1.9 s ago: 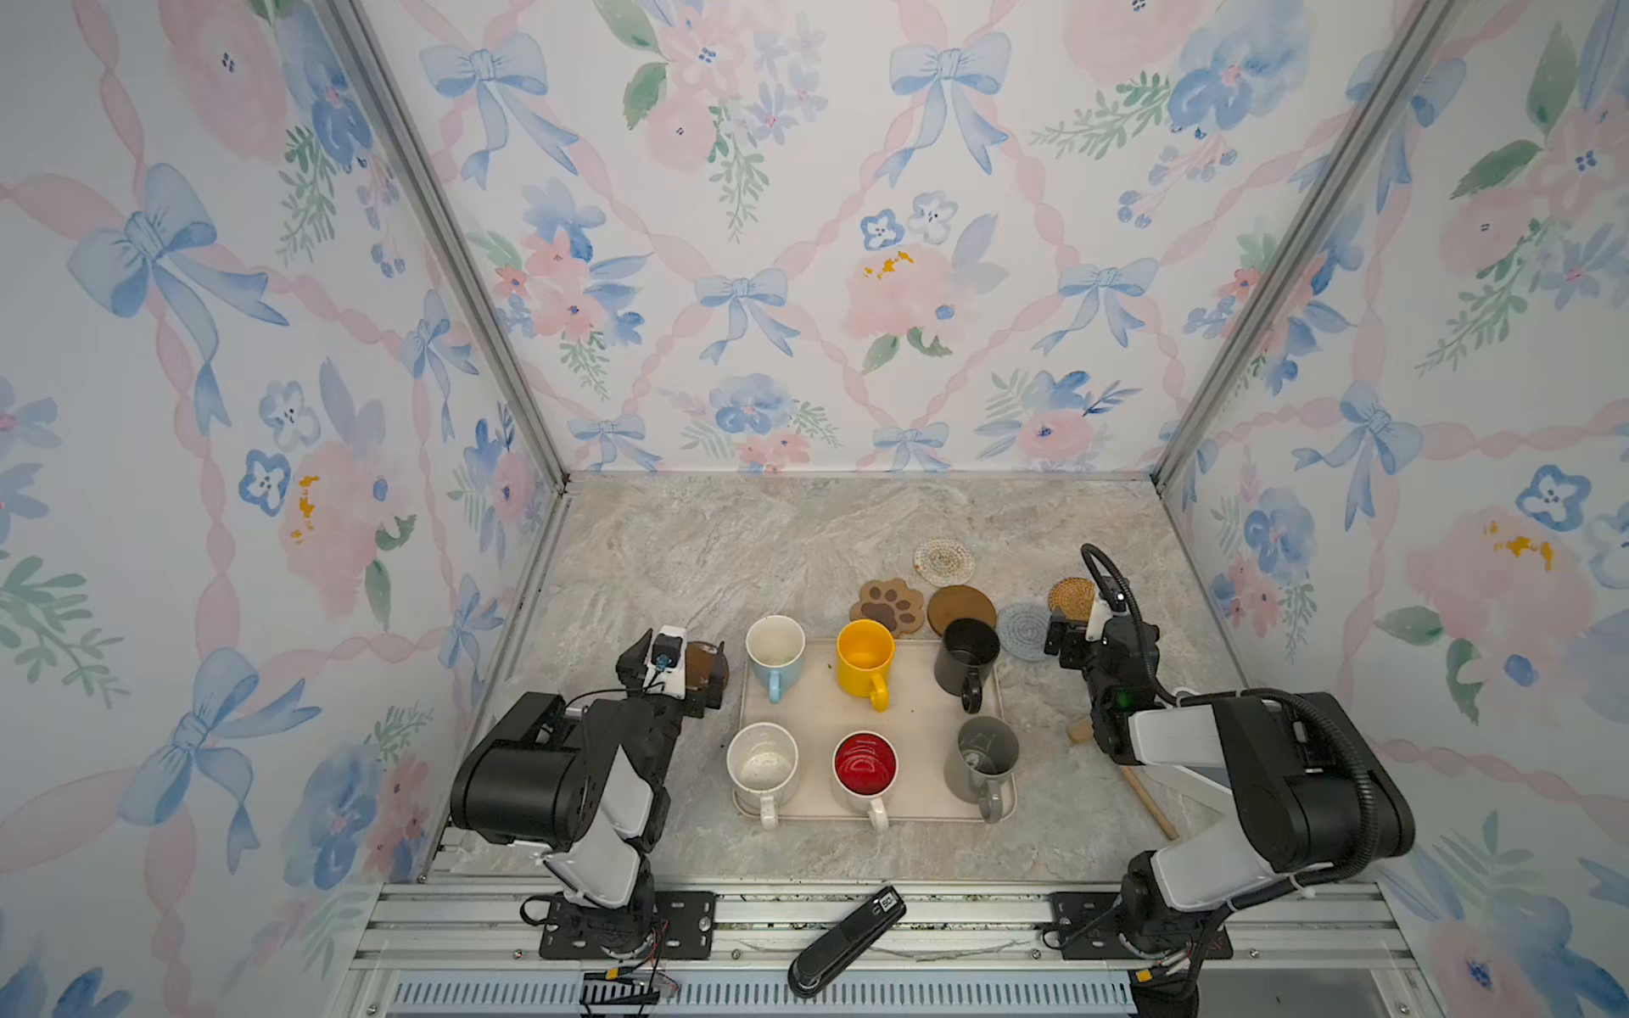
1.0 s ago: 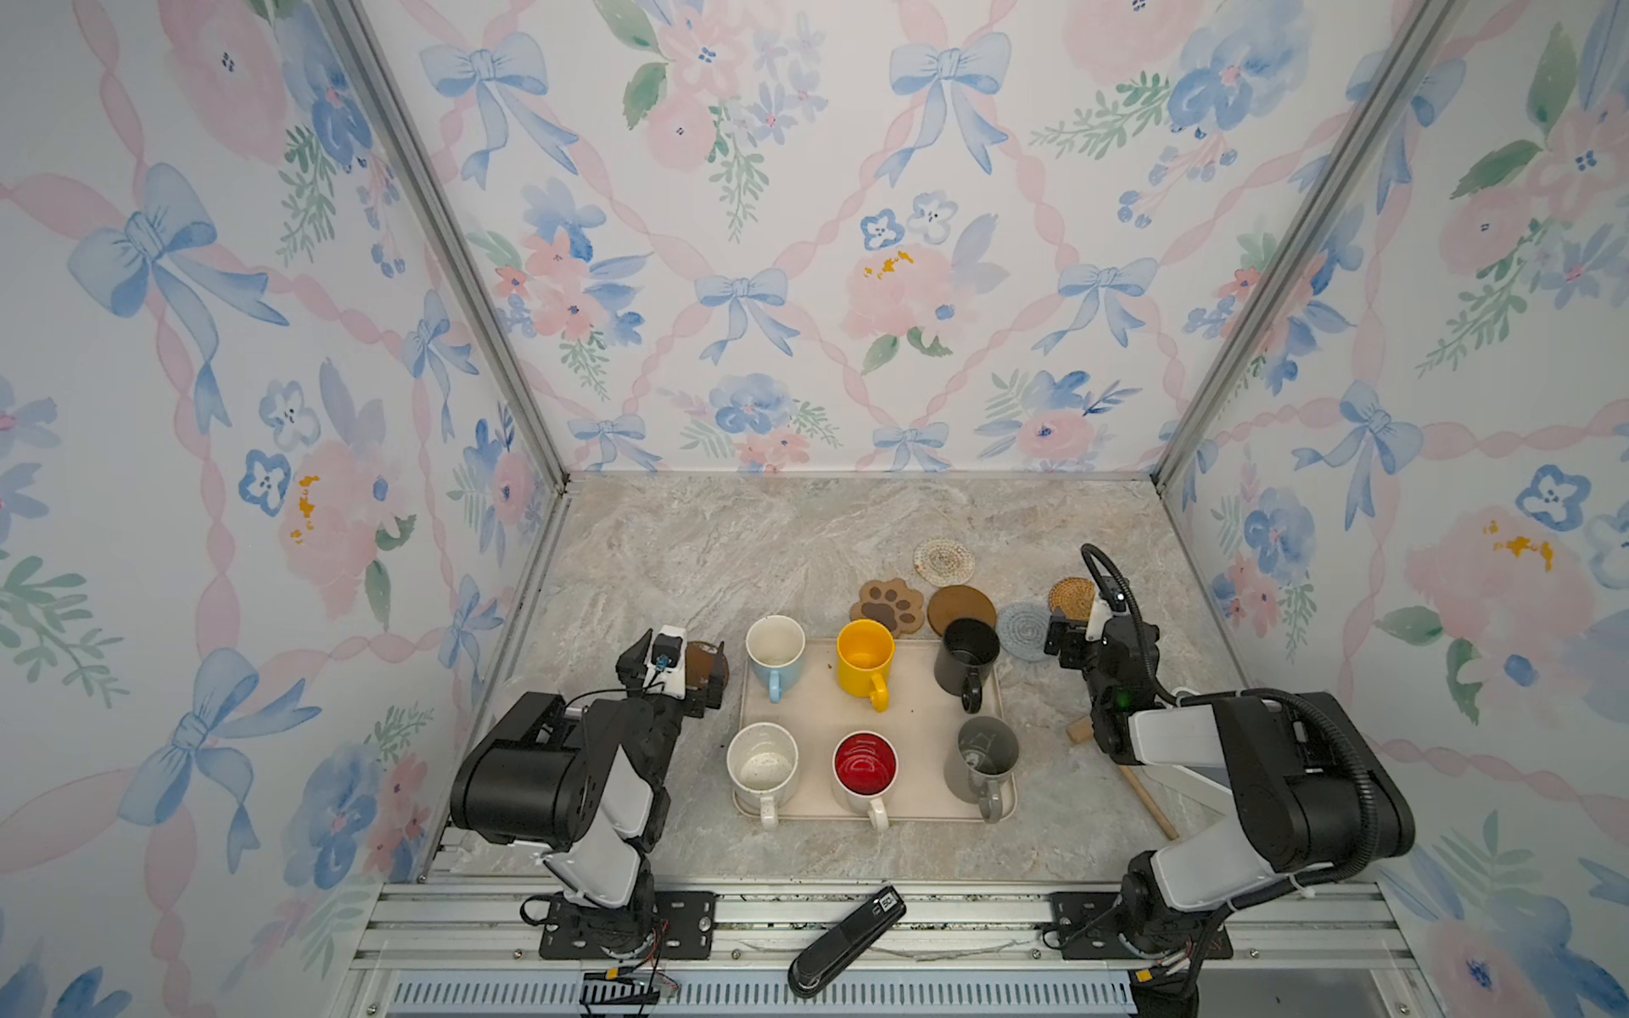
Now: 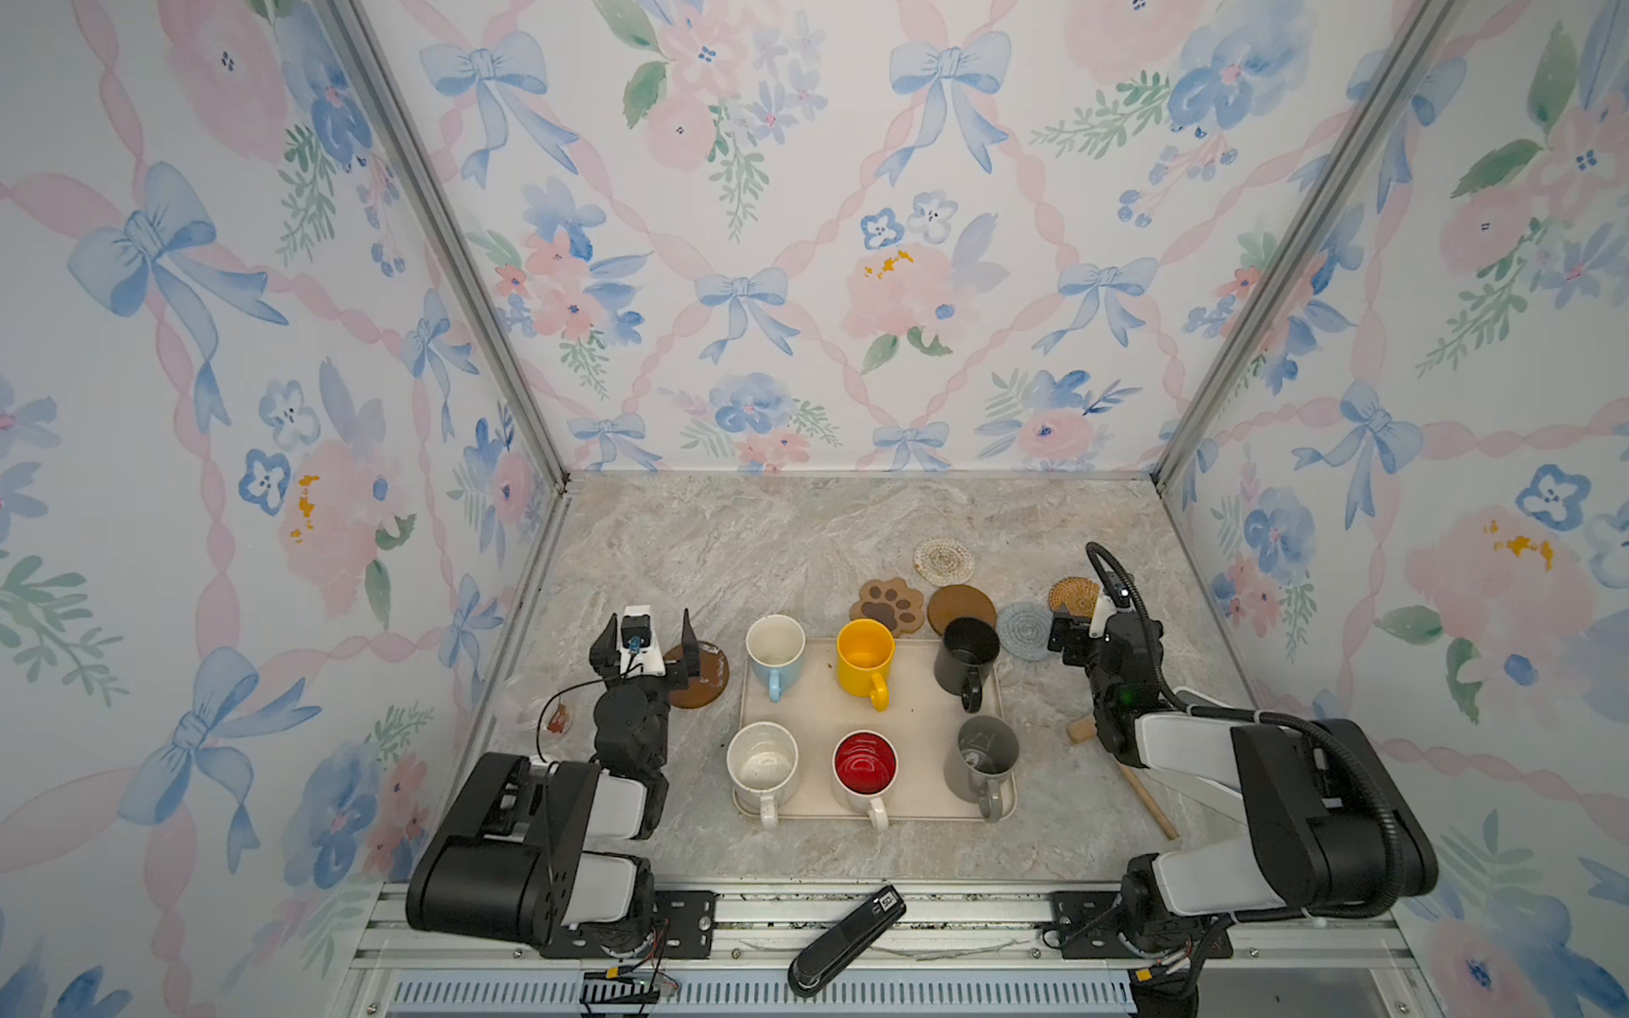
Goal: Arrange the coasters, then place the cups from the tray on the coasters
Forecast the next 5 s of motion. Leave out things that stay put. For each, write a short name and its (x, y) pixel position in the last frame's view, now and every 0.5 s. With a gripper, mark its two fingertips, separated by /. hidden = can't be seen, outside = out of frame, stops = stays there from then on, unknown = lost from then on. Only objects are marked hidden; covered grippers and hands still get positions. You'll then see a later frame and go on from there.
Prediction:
dark brown round coaster: (692, 674) (692, 674) (692, 674) (692, 674) (698, 667) (707, 651) (727, 632) (747, 617) stops
robot's left gripper: (624, 616)/(685, 615) (626, 566)/(674, 556) (673, 666)/(681, 663) (674, 692)/(674, 691) (675, 709)/(675, 709) (678, 692)/(680, 690) (695, 650)/(696, 649) (711, 621)/(712, 621) (718, 604)/(720, 603) (726, 611)/(728, 610) (734, 615)/(737, 613)
robot's right gripper: (1062, 607)/(1126, 614) (1068, 553)/(1136, 561) (980, 547)/(1039, 552) (977, 558)/(1038, 564) (988, 557)/(1049, 567) (990, 551)/(1051, 562) (986, 536)/(1046, 547) (970, 528)/(1028, 537) (936, 524)/(979, 530) (924, 520)/(943, 525) (921, 557)/(940, 564)

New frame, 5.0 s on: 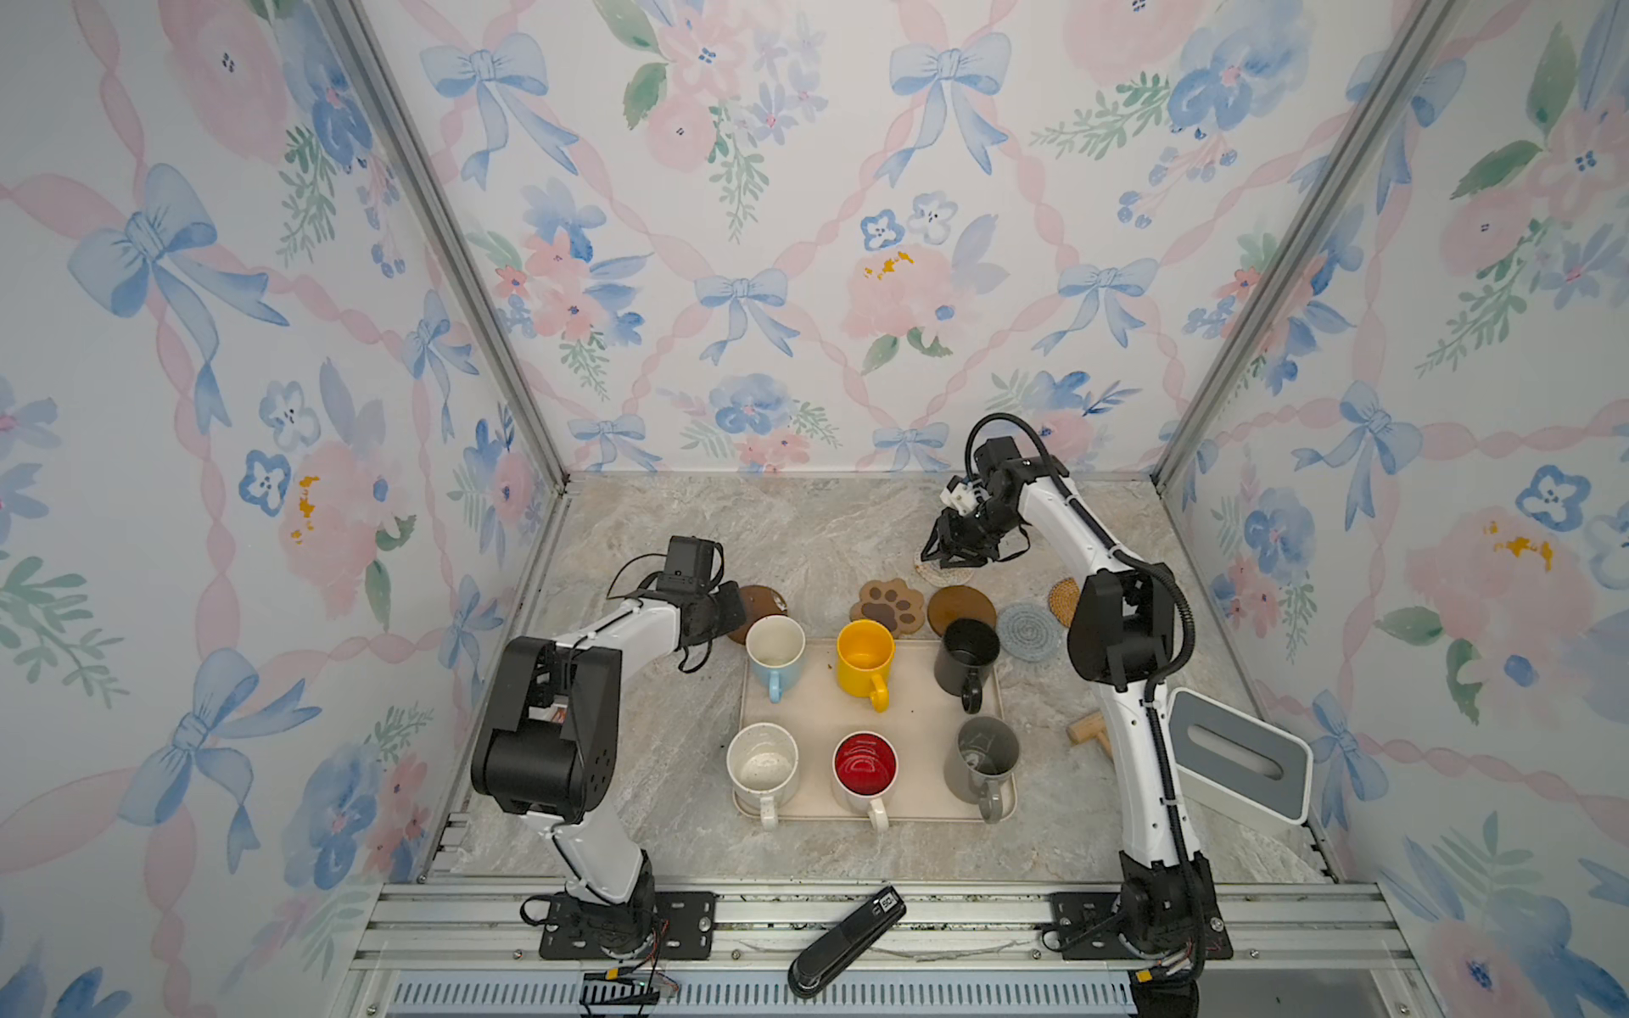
paw-shaped coaster: (888, 606) (888, 606) (881, 608) (850, 610) (828, 610) stops
robot's right gripper: (921, 558)/(939, 565) (912, 577)/(928, 584) (901, 587)/(914, 593) (879, 600)/(889, 605) (854, 598)/(863, 604) (846, 589)/(854, 595) (881, 562)/(888, 569) (898, 553)/(905, 561) (964, 538)/(976, 548) (972, 535)/(986, 547) (956, 534)/(970, 546)

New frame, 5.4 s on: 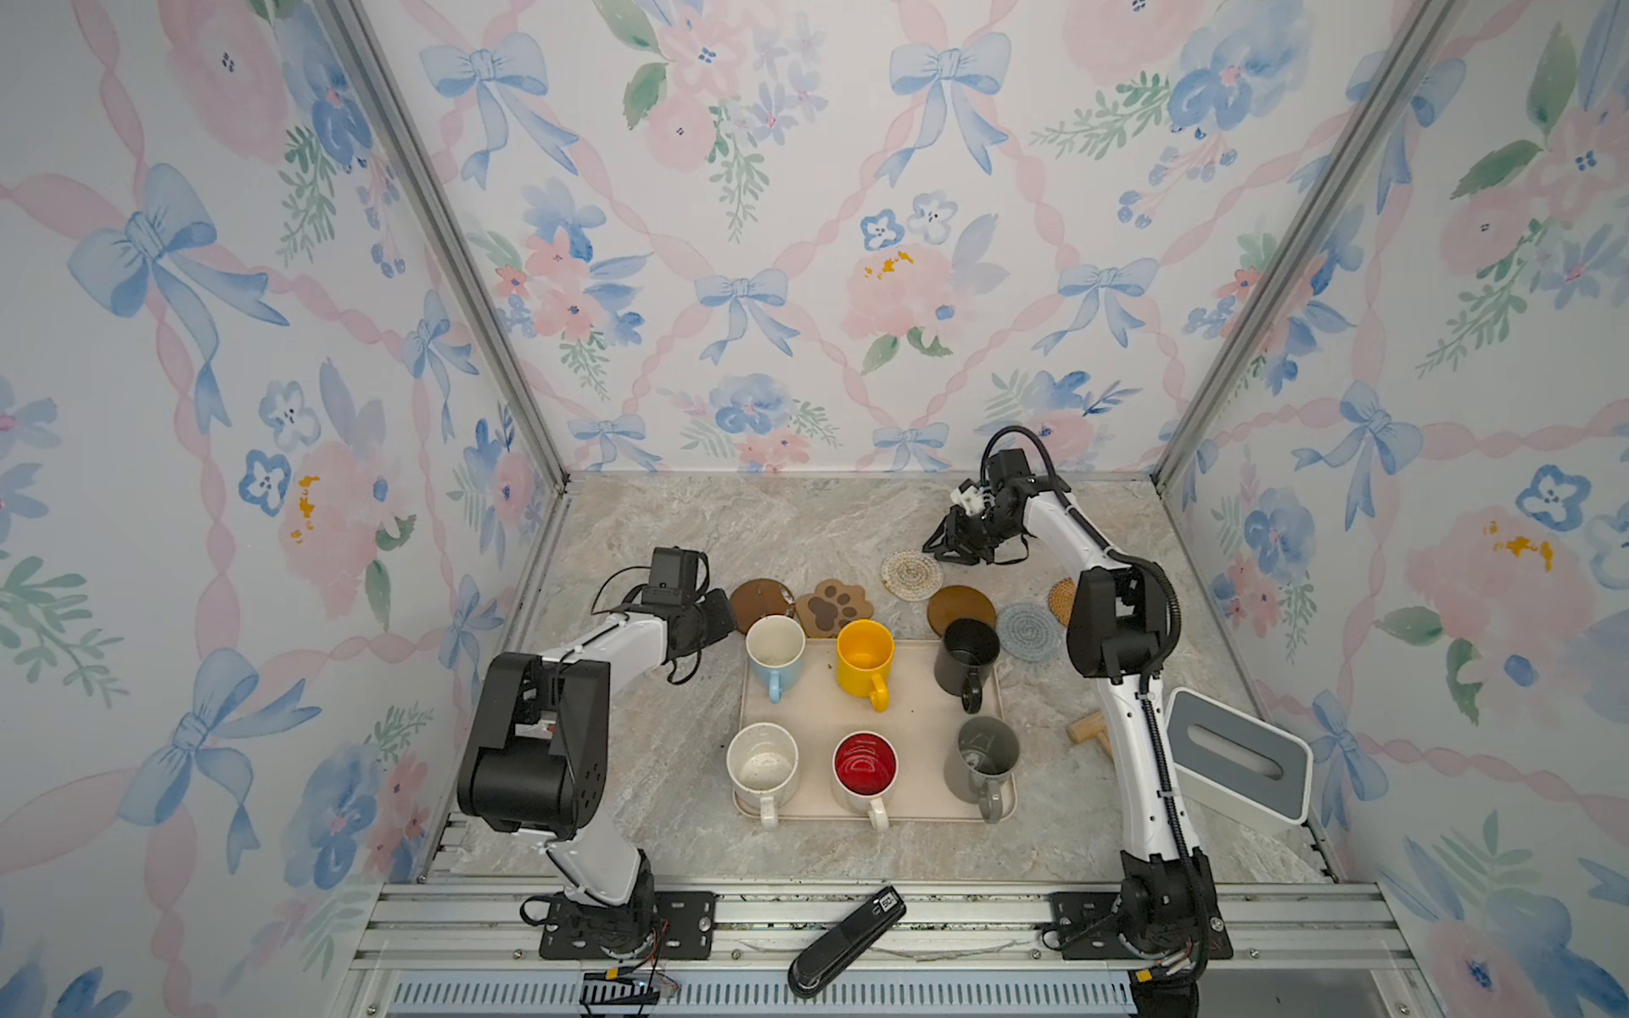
cream woven coaster: (911, 575) (895, 586) (894, 588) (893, 588) (893, 588) (898, 598) (899, 601) (899, 601) (896, 601) (886, 602) (876, 603)
robot's right gripper: (922, 550)/(933, 558) (913, 571)/(923, 576) (922, 569)/(933, 574) (896, 540)/(907, 548) (875, 537)/(883, 546) (878, 562)/(886, 568) (882, 564)/(890, 569) (902, 542)/(908, 544) (914, 596)/(915, 596) (911, 605)/(911, 605) (888, 615)/(889, 615)

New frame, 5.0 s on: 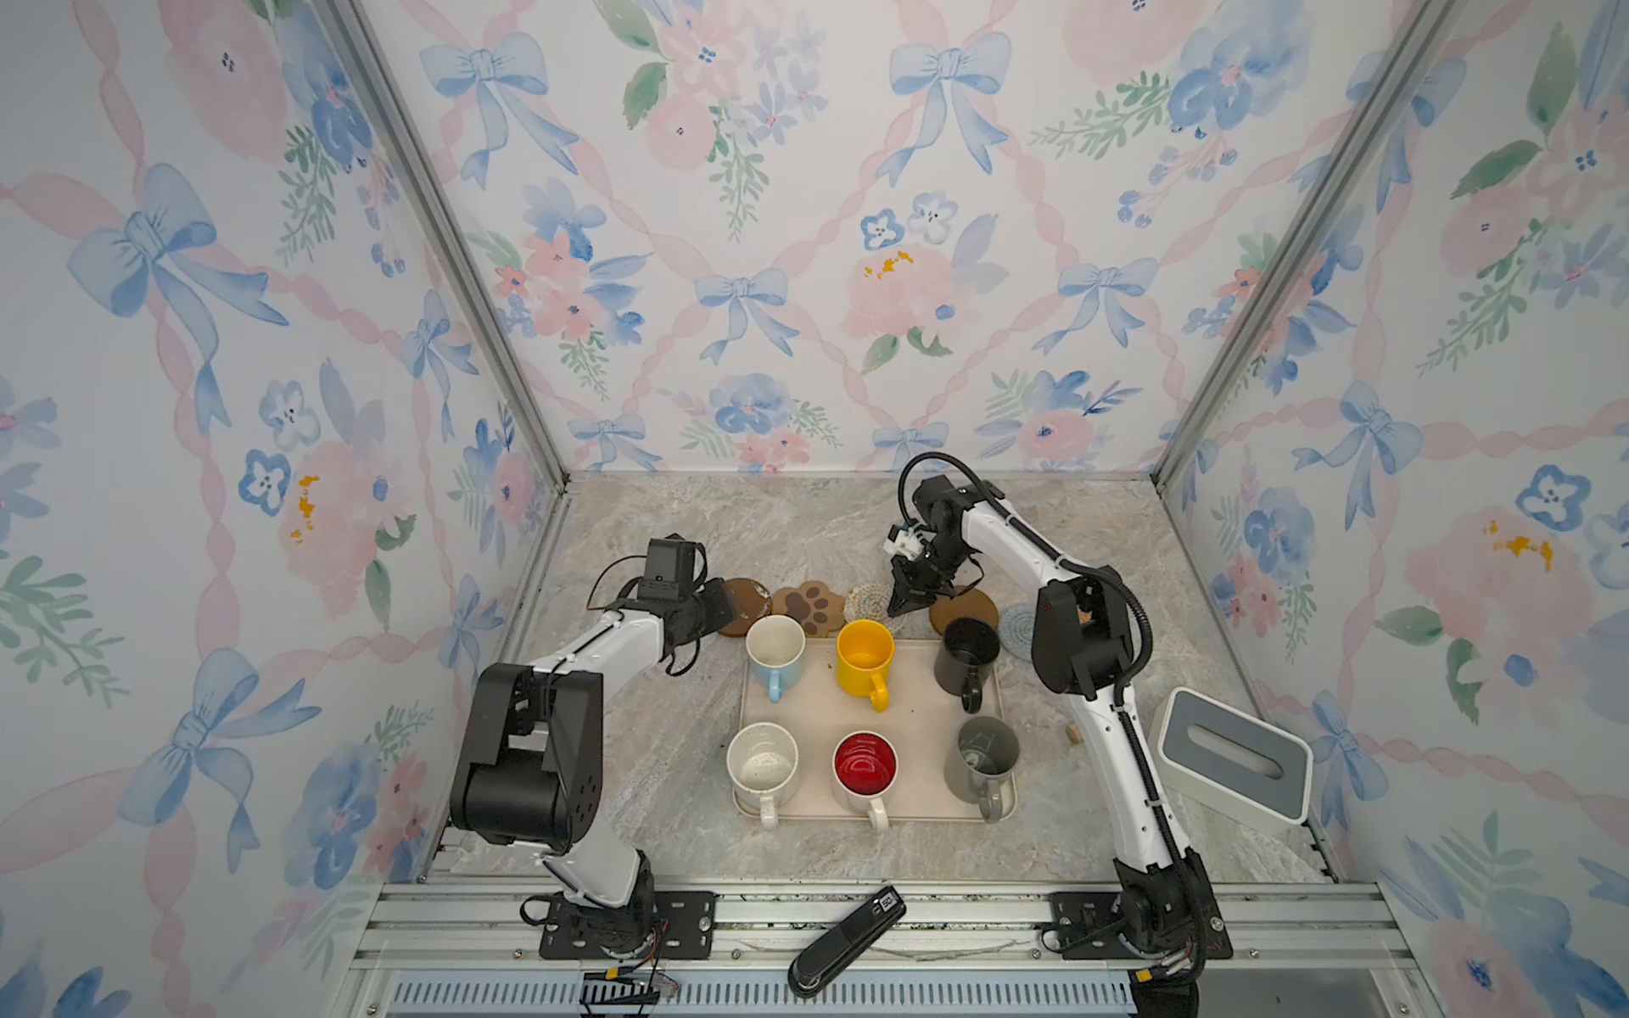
brown wooden round coaster: (962, 611) (962, 611) (962, 611) (962, 611) (962, 611) (962, 611) (962, 611) (959, 611) (950, 611) (933, 609) (914, 608)
robot's right gripper: (888, 615)/(889, 615) (878, 616)/(878, 616) (868, 609)/(872, 610) (890, 584)/(895, 585) (980, 592)/(987, 596) (994, 612)/(1005, 617) (989, 603)/(1001, 610) (986, 607)/(999, 614) (977, 612)/(989, 619) (947, 606)/(959, 613) (935, 605)/(946, 613)

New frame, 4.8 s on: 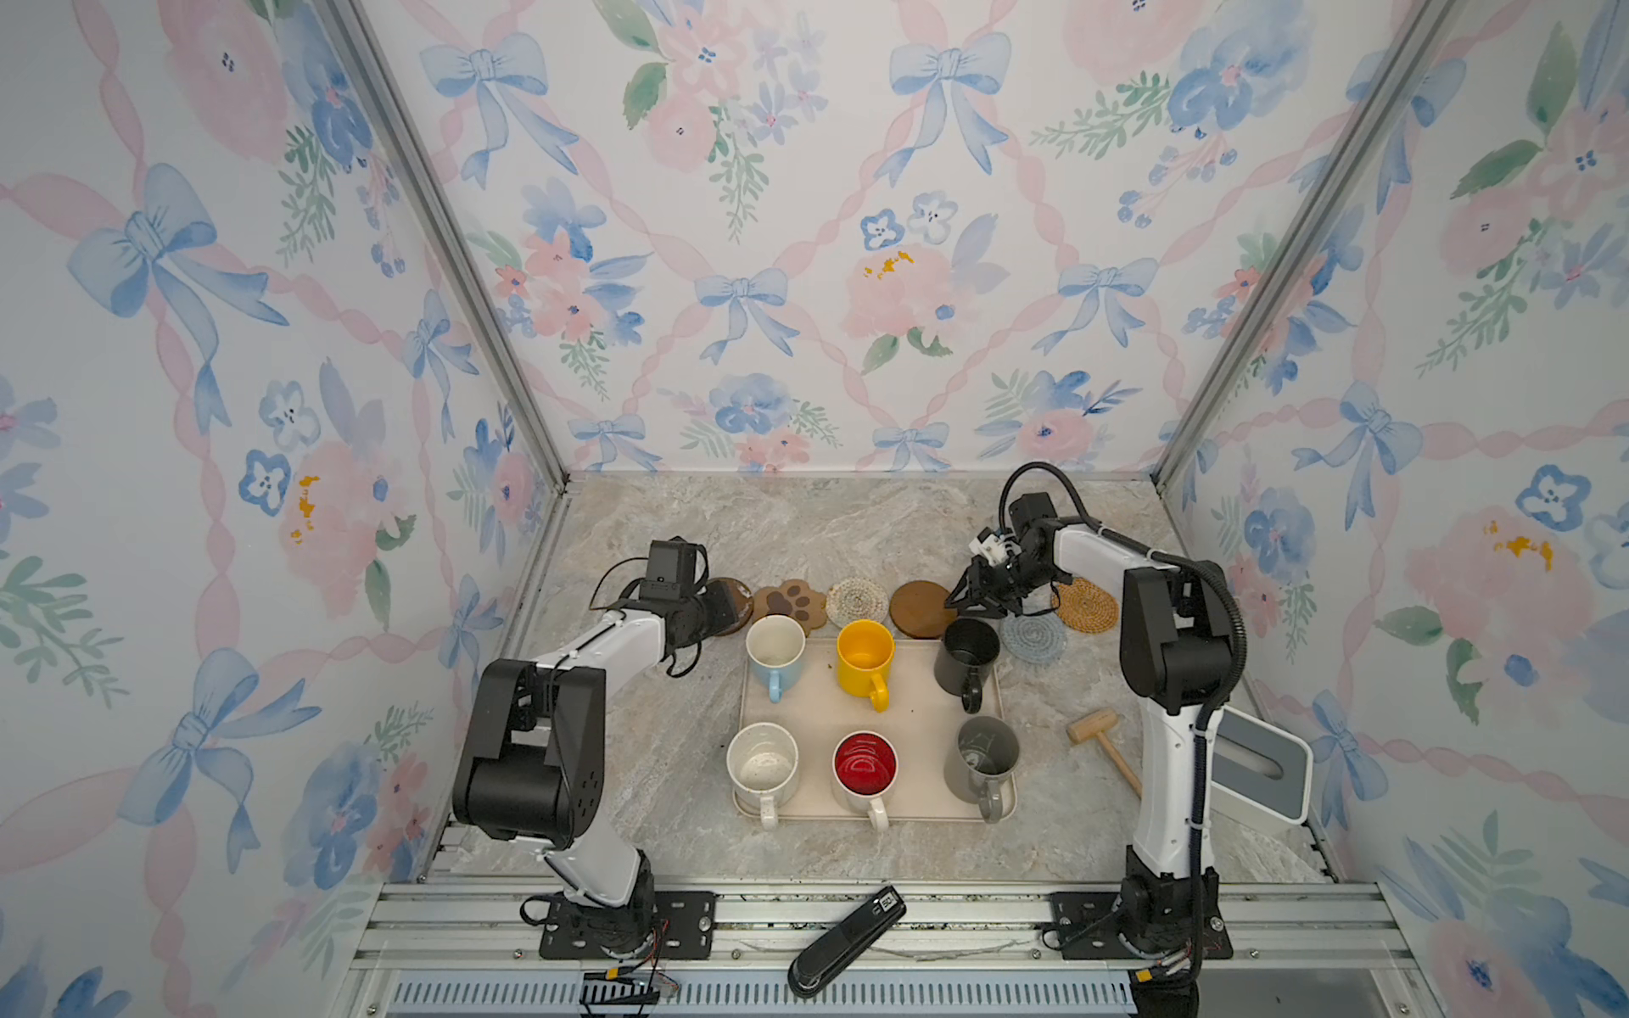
tan rattan coaster: (1084, 606) (1084, 606) (1084, 606) (1084, 606) (1084, 606) (1082, 602) (1058, 587) (1003, 577) (991, 587) (986, 598) (986, 603)
robot's right gripper: (944, 606)/(955, 613) (931, 605)/(942, 612) (949, 600)/(966, 612) (1013, 586)/(1030, 599) (1068, 589)/(1086, 604) (1079, 598)/(1092, 608) (1047, 574)/(1059, 582) (990, 569)/(1003, 575) (974, 583)/(986, 589) (973, 597)/(986, 603) (975, 604)/(987, 610)

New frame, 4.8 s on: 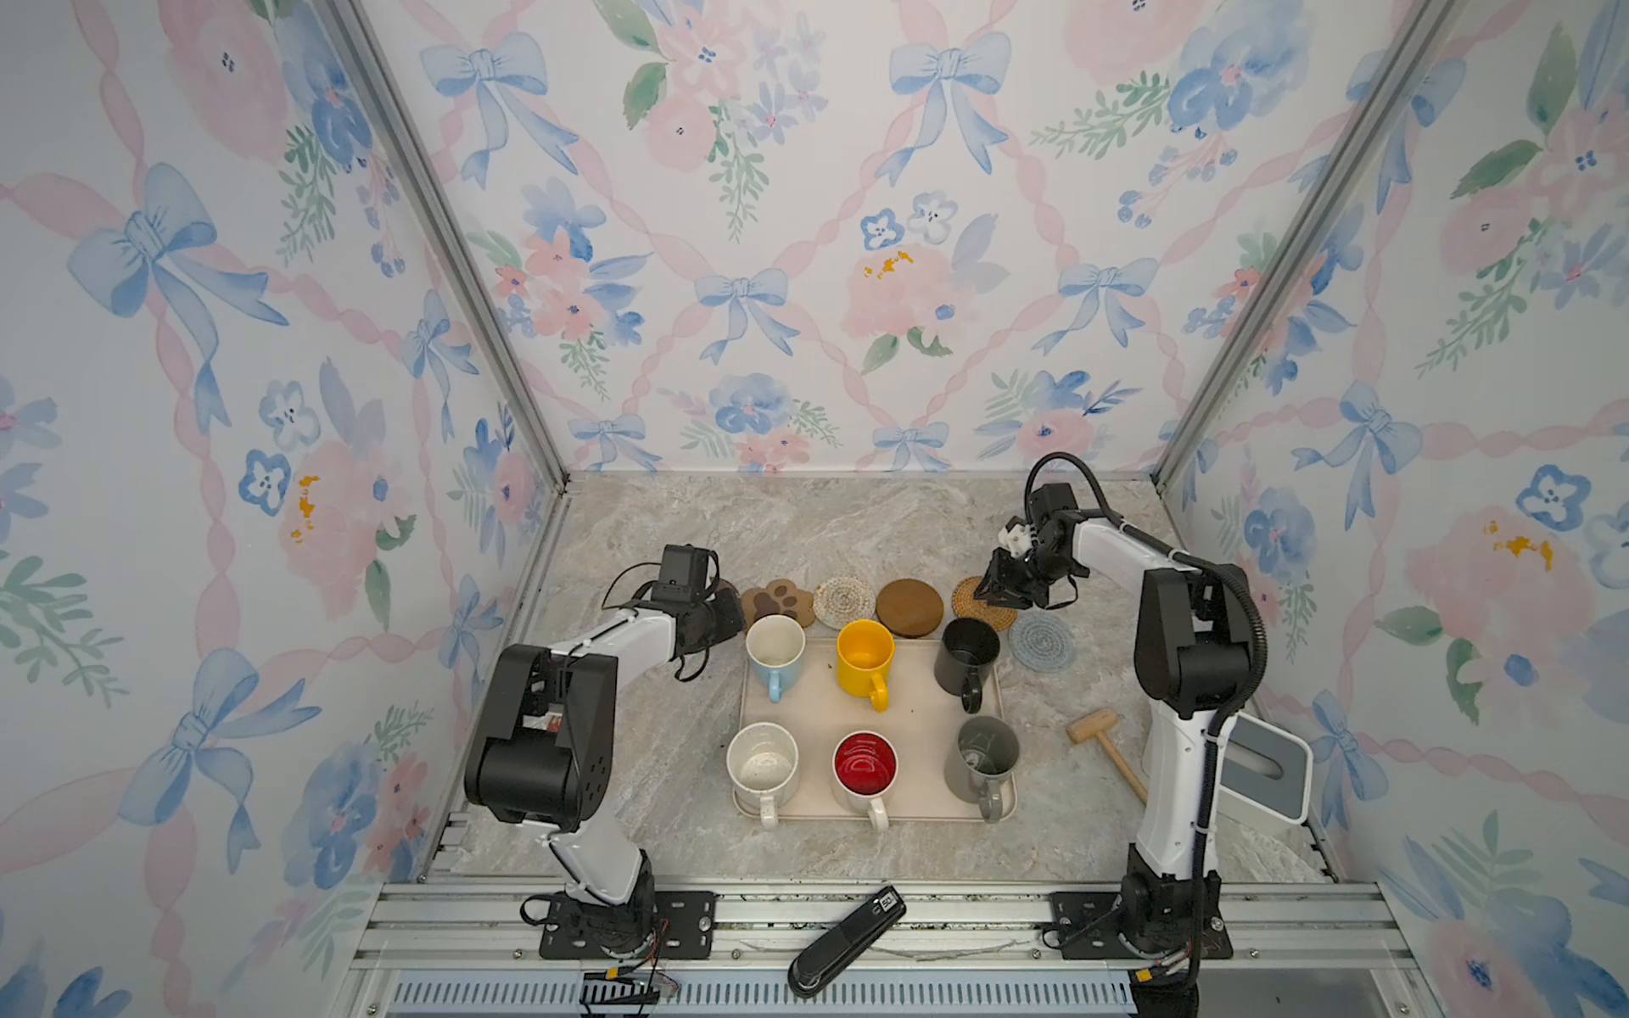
blue-grey woven coaster: (1041, 641) (1047, 644) (1051, 646) (1051, 646) (1051, 646) (1051, 641) (1055, 624) (1053, 613) (1043, 609) stops
robot's right gripper: (973, 599)/(986, 605) (975, 605)/(987, 611) (977, 585)/(994, 593) (1023, 601)/(1037, 607) (1050, 635)/(1051, 635) (1048, 639)/(1049, 640) (1053, 624)/(1054, 624) (1051, 612)/(1052, 612) (1032, 607)/(1033, 607) (1021, 602)/(1033, 607) (1014, 589)/(1033, 598)

